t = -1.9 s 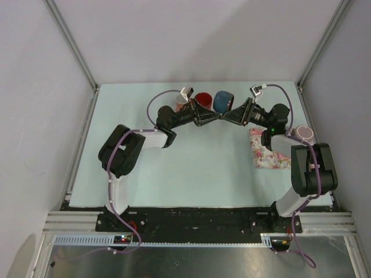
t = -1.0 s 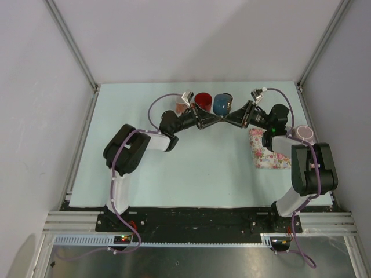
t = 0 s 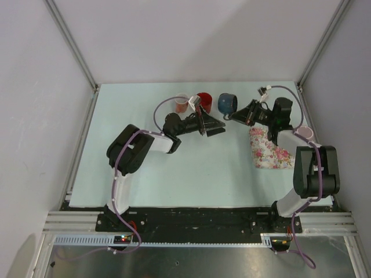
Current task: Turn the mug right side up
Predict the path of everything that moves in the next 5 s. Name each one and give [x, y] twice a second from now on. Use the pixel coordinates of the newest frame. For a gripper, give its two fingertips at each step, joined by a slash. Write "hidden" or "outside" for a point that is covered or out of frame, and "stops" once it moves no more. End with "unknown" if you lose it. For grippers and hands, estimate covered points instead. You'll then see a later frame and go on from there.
dark blue mug: [227, 104] [248, 96] [250, 103] [246, 104] stops
robot's left gripper: [225, 129]/[225, 124] [204, 114]/[207, 113] [178, 110]/[188, 110] [169, 112]/[179, 113] [167, 112]/[178, 114] [167, 112]/[178, 114] [169, 114]/[179, 117] [170, 123]/[179, 127] stops
robot's right gripper: [230, 116]/[230, 116] [253, 102]/[254, 102] [257, 113]/[257, 113] [249, 113]/[249, 112] [251, 112]/[251, 111] [246, 114]/[258, 111] [273, 117]/[288, 108] [282, 133]/[296, 125] [277, 137]/[291, 132] [278, 136]/[289, 133] [277, 139]/[287, 135]

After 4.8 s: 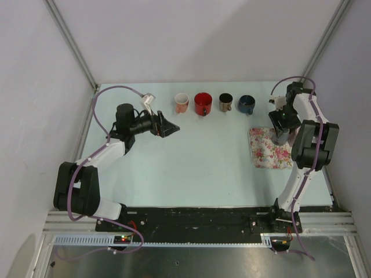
grey mug: [281, 136] [268, 134] [244, 139] [223, 144] [222, 145] [220, 147] [216, 150] [208, 152] stops
robot's left gripper: [170, 123]/[179, 127] [170, 123]/[179, 128] [169, 125]/[179, 130] [168, 125]/[178, 131] [167, 125]/[178, 131] [167, 125]/[178, 131] [167, 126]/[178, 131] [169, 128]/[180, 134] [188, 123]/[196, 136] [199, 140]/[201, 156] [202, 145]/[203, 161]
robot's right gripper: [278, 137]/[288, 133] [266, 135]/[276, 130] [230, 141]/[238, 134] [222, 146]/[230, 139] [220, 147]/[228, 141] [218, 152]/[228, 143] [215, 160]/[226, 150] [204, 165]/[214, 155] [229, 148]/[240, 136] [243, 147]/[255, 136] [244, 152]/[255, 140]

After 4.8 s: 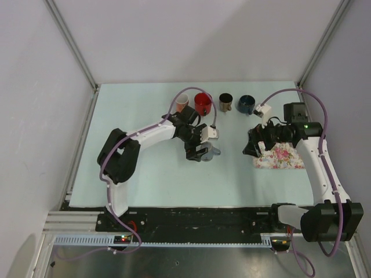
grey mug: [207, 152] [207, 152] [207, 152] [207, 152] [208, 152] [208, 154] [217, 148] [220, 145] stops
robot's left gripper: [200, 145]/[201, 161] [204, 146]/[204, 161] [205, 145]/[206, 160] [206, 147]/[207, 162] [208, 146]/[209, 161] [209, 149]/[209, 160] [216, 143]/[220, 148] [220, 149]/[224, 145] [221, 150]/[224, 144] stops
robot's right gripper: [243, 151]/[255, 140] [244, 154]/[255, 141] [244, 154]/[255, 141] [244, 155]/[254, 142] [243, 156]/[253, 143] [244, 156]/[254, 142] [244, 164]/[250, 143] [247, 150]/[249, 130] [236, 151]/[234, 133] [232, 152]/[230, 140] [232, 143]/[232, 142]

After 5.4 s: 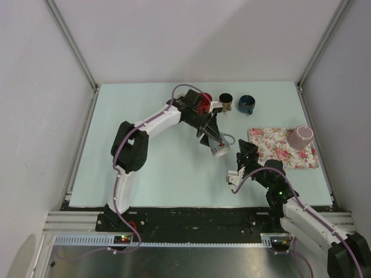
grey mug: [220, 144] [219, 144] [218, 144] [217, 146] [216, 148] [216, 147] [225, 132] [250, 97] [278, 75] [274, 89] [270, 101]
robot's left gripper: [219, 148]/[222, 142] [218, 147]/[221, 140] [218, 149]/[220, 143] [217, 151]/[220, 144] [216, 151]/[219, 144] [215, 151]/[218, 141] [190, 131]/[194, 122] [159, 124]/[167, 122] [142, 135]/[154, 139] [141, 137]/[153, 143] [141, 138]/[153, 143]
robot's right gripper: [236, 153]/[238, 140] [234, 144]/[237, 136] [228, 142]/[229, 136] [224, 141]/[224, 140] [224, 140]/[224, 140] [222, 142]/[222, 142] [230, 136]/[231, 135] [258, 101]/[260, 100] [280, 85]/[282, 85] [273, 104]/[275, 104] [269, 108]/[271, 108]

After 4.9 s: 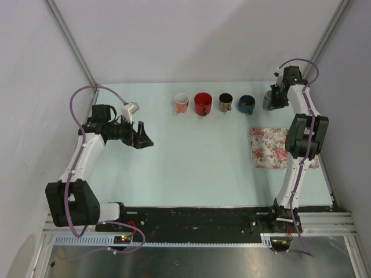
large pale pink mug: hidden hidden hidden hidden [300, 138] [300, 138] [300, 138] [300, 139] [296, 141] [293, 142] [286, 147]
robot's right gripper: [270, 108]/[272, 108] [269, 110]/[270, 110] [268, 110]/[270, 110] [265, 110]/[273, 111] [270, 107]/[283, 106] [299, 121]/[317, 121] [302, 132]/[319, 129] [300, 133]/[315, 129] [295, 136]/[308, 131] [290, 137]/[302, 133] [285, 144]/[299, 141]

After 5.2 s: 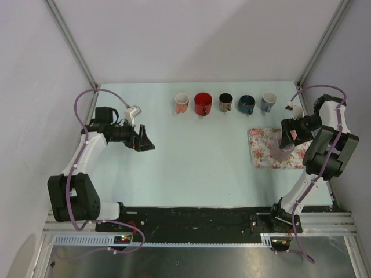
large pale pink mug: [282, 149] [271, 149] [264, 149] [264, 148] [264, 148] [264, 148] [265, 150] [266, 151] [268, 152] [269, 152] [271, 152]
robot's left gripper: [144, 141]/[154, 147] [144, 142]/[154, 147] [158, 132]/[168, 140] [198, 116]/[206, 129] [243, 120]/[248, 137] [257, 139]/[261, 155] [262, 137]/[267, 153] [262, 143]/[268, 157] [265, 145]/[271, 158] [267, 145]/[273, 158] [269, 147]/[274, 156]
robot's right gripper: [280, 148]/[293, 145] [273, 155]/[285, 153] [264, 155]/[275, 150] [284, 146]/[297, 138] [283, 156]/[296, 150] [283, 161]/[301, 153] [289, 159]/[306, 154] [287, 160]/[305, 154] stops

